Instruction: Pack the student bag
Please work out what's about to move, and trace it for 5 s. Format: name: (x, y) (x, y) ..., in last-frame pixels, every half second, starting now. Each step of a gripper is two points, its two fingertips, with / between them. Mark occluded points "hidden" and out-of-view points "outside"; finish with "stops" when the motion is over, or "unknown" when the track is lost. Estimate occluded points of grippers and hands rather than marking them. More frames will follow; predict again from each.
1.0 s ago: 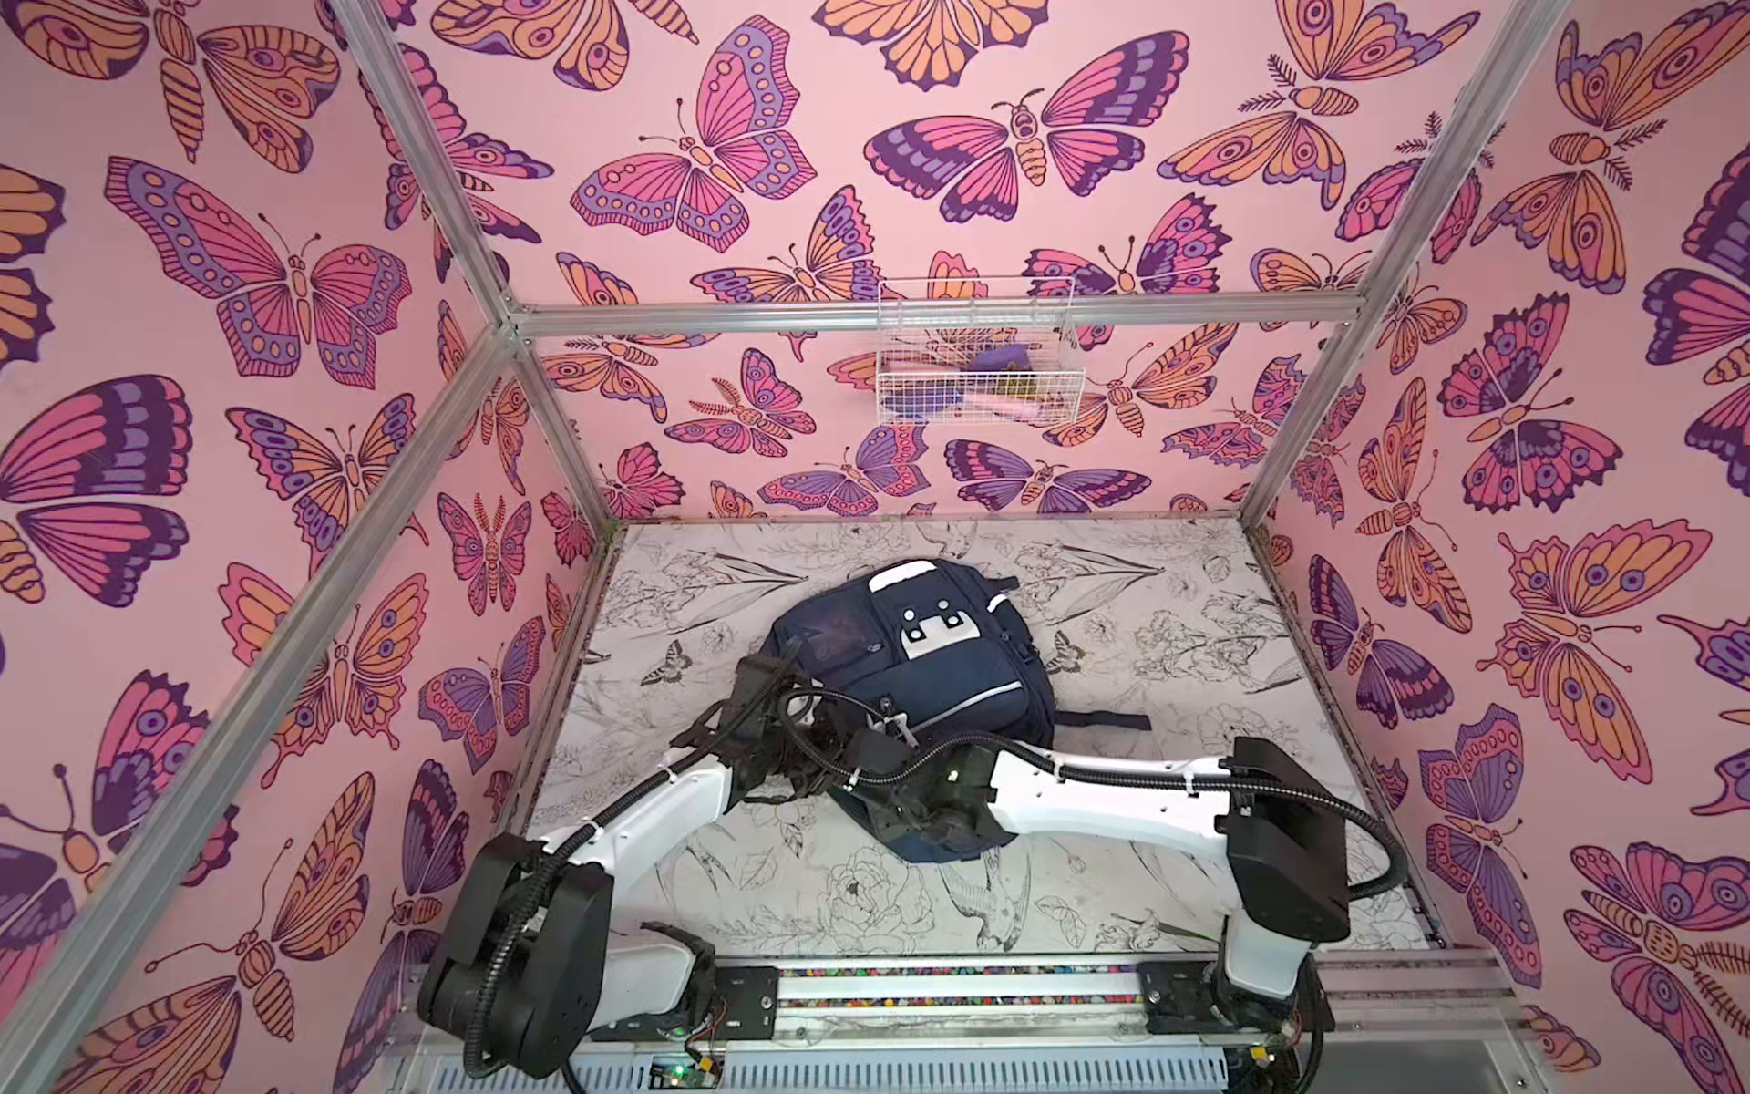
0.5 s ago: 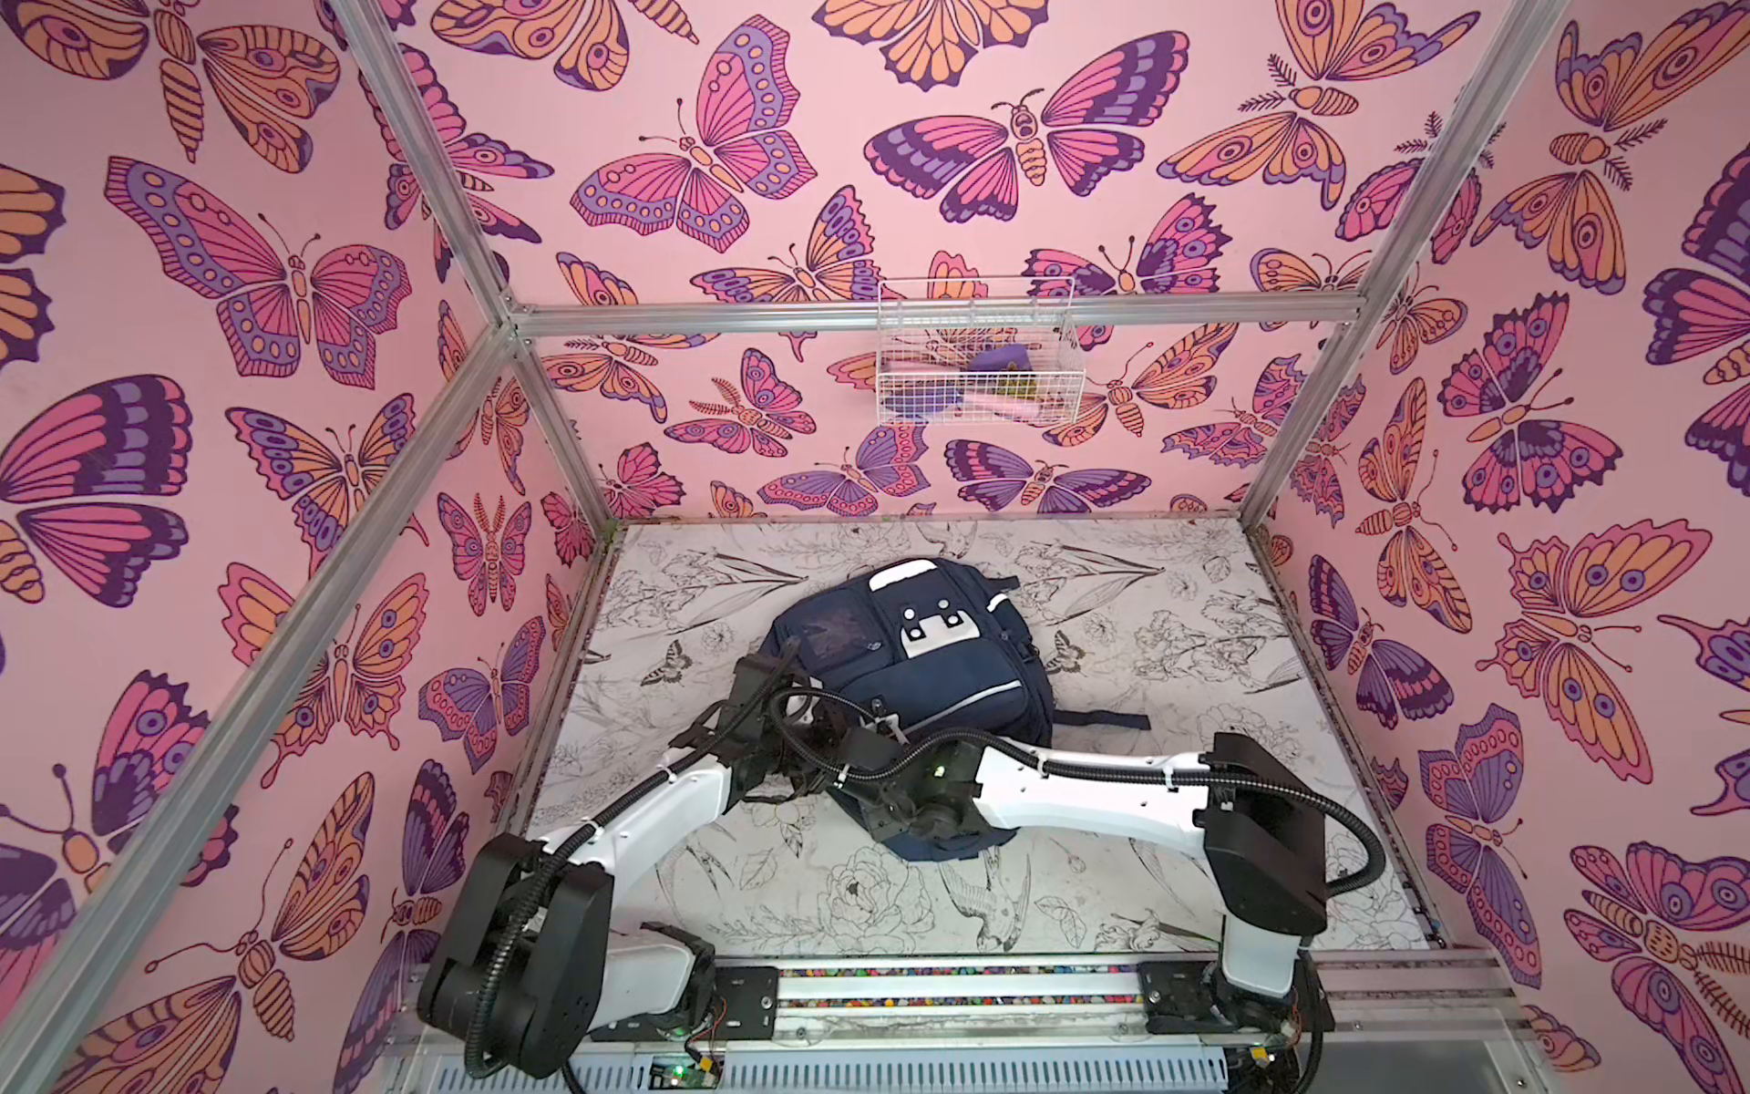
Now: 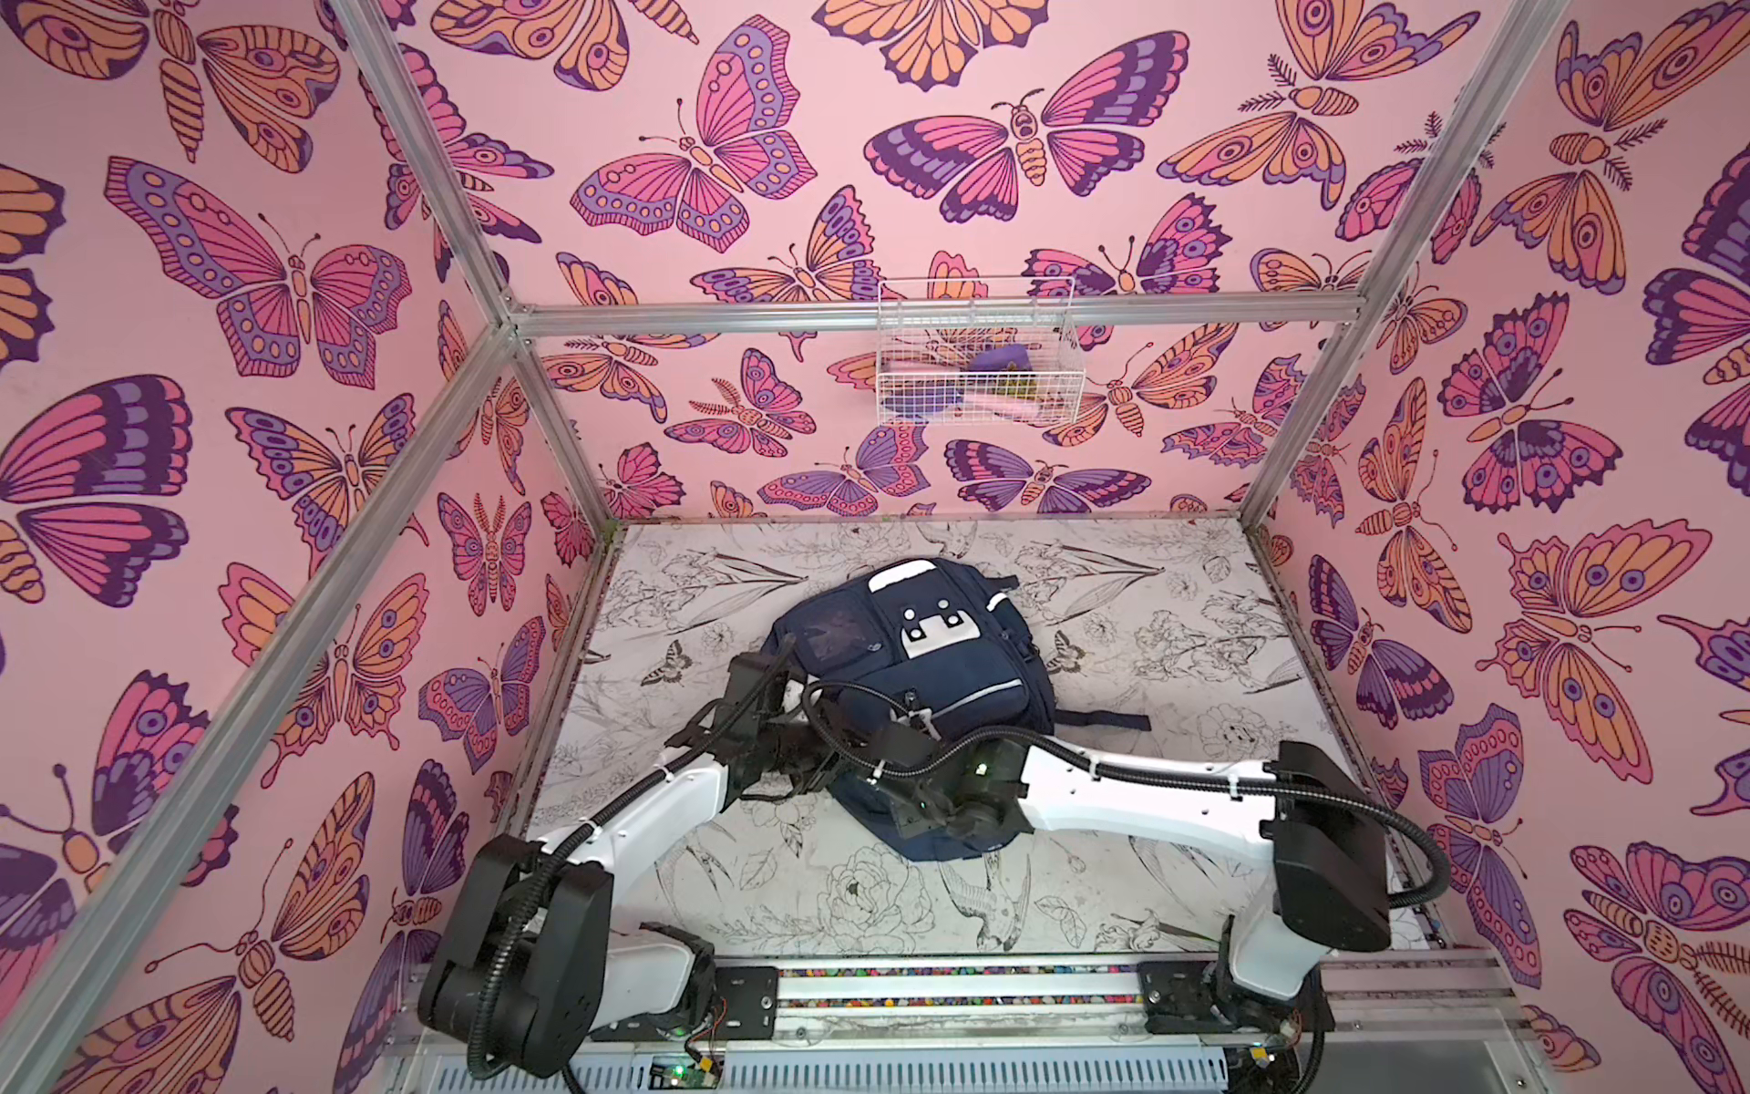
robot's left gripper: (871, 750)/(875, 746) (865, 750)/(869, 745) (828, 731)/(831, 727) (799, 717)/(819, 697) (853, 743)/(888, 727) (891, 755)/(925, 720) (854, 713)/(908, 704) (877, 732)/(940, 764) (896, 733)/(923, 752) (909, 735)/(910, 737) (922, 730)/(924, 732)
robot's right gripper: (911, 790)/(914, 789) (1017, 738)/(1019, 738) (990, 758)/(993, 758) (960, 761)/(963, 760) (958, 760)/(961, 760) (955, 761)/(958, 761) (957, 754)/(959, 754) (957, 754)/(960, 754) (956, 751)/(959, 751) (966, 735)/(969, 734) (1005, 704)/(1008, 704)

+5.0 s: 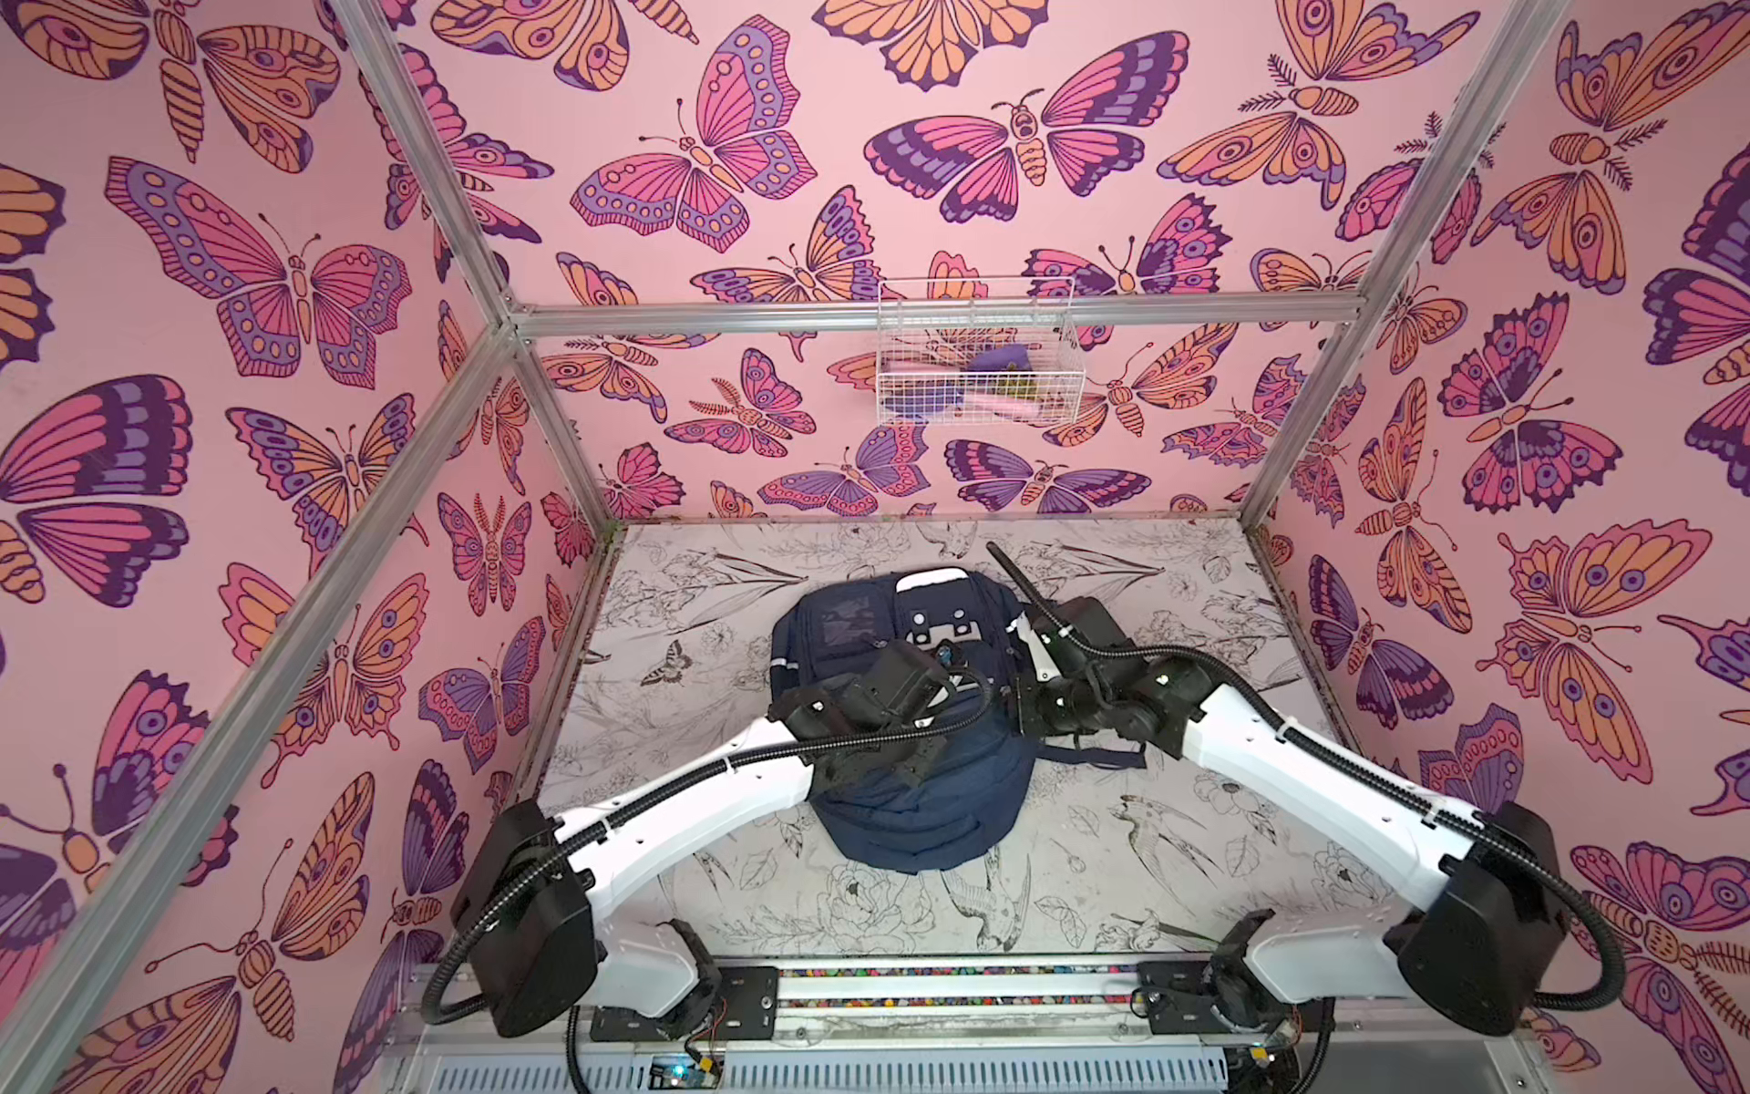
robot's left gripper: (922, 730)/(924, 732) (921, 726)/(923, 728) (941, 729)/(943, 731) (954, 732)/(955, 734) (946, 735)/(948, 736) (896, 730)/(955, 768) (752, 656)/(835, 667) (620, 725)/(696, 701) (581, 725)/(646, 691) (599, 717)/(661, 680) (609, 704)/(672, 668)
robot's right gripper: (1005, 704)/(1008, 704) (991, 674)/(993, 674) (1031, 692)/(1033, 692) (1044, 702)/(1047, 703) (1042, 695)/(1056, 699) (1101, 660)/(1150, 676) (1162, 664)/(1218, 680) (1197, 699)/(1257, 720) (1203, 694)/(1267, 723) (1144, 667)/(1209, 677) (1142, 660)/(1207, 667)

